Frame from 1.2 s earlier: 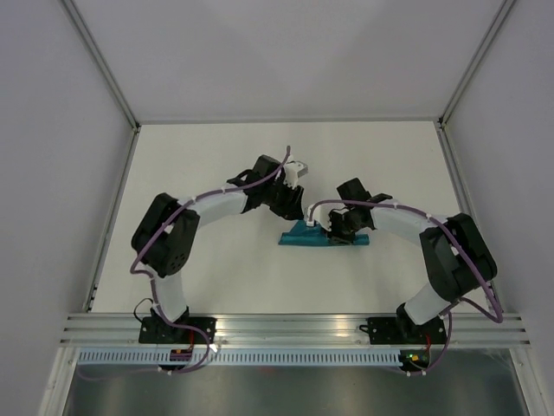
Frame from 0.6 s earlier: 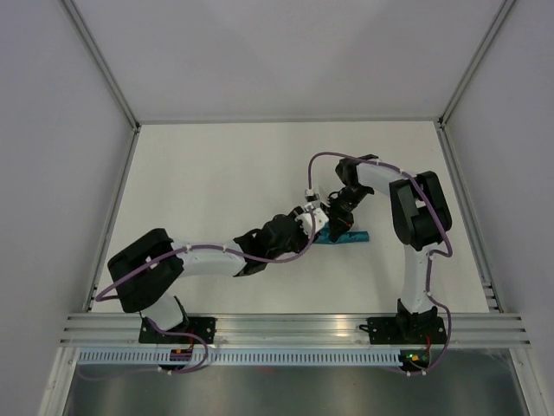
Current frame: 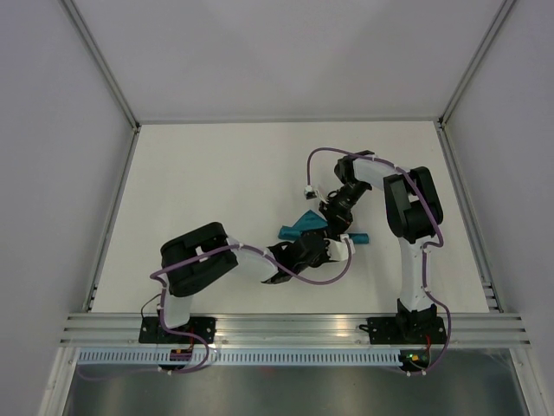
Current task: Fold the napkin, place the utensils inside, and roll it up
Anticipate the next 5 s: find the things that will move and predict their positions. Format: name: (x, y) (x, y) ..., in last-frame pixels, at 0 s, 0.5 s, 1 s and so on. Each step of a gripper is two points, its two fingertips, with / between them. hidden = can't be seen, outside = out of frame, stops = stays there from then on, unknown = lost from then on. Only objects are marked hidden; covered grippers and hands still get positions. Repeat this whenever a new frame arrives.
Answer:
teal rolled napkin: (322, 233) (323, 233) (326, 237) (328, 240) (328, 240) (325, 244) (324, 247) (325, 244) (327, 241) stops
robot's left gripper: (321, 230)/(326, 245) (327, 236)/(329, 242) (329, 239)/(331, 244) (331, 241)/(333, 245) (330, 240)/(331, 242) (329, 247)/(330, 248) (327, 248)/(329, 250) (310, 223)/(315, 227) (286, 207)/(295, 214) (312, 235)/(318, 248) (320, 234)/(323, 248)
robot's right gripper: (331, 240)/(331, 239) (331, 241)/(331, 238) (333, 242)/(335, 233) (343, 210)/(348, 200) (345, 240)/(351, 219) (338, 257)/(342, 234) (338, 251)/(338, 245) (338, 251)/(338, 246) (339, 244)/(339, 241) stops

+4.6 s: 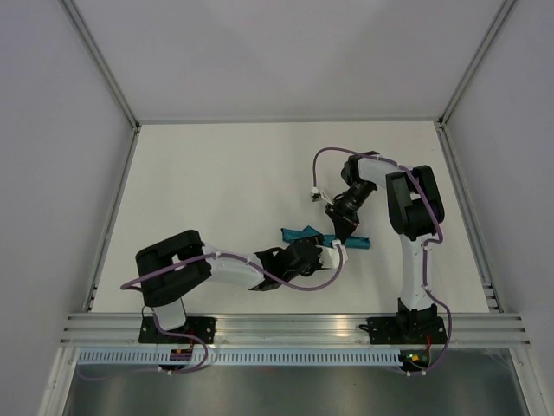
teal rolled napkin: (325, 238) (325, 239) (327, 238) (334, 233) (339, 229) (341, 226) stops
robot's left gripper: (313, 239)/(318, 252) (321, 235)/(323, 247) (326, 238)/(327, 244) (326, 235)/(328, 240) (338, 226)/(343, 232) (342, 222)/(350, 226) (342, 222)/(352, 226) (343, 222)/(353, 226) (344, 223)/(355, 227) (343, 223)/(353, 226) (338, 223)/(349, 227)
robot's right gripper: (338, 244)/(338, 242) (337, 245)/(337, 243) (339, 244)/(339, 240) (337, 217)/(342, 209) (360, 185)/(373, 180) (369, 199)/(384, 196) (358, 204)/(373, 201) (350, 199)/(365, 198) (341, 192)/(356, 190) (334, 188)/(349, 185) (334, 183)/(350, 179)

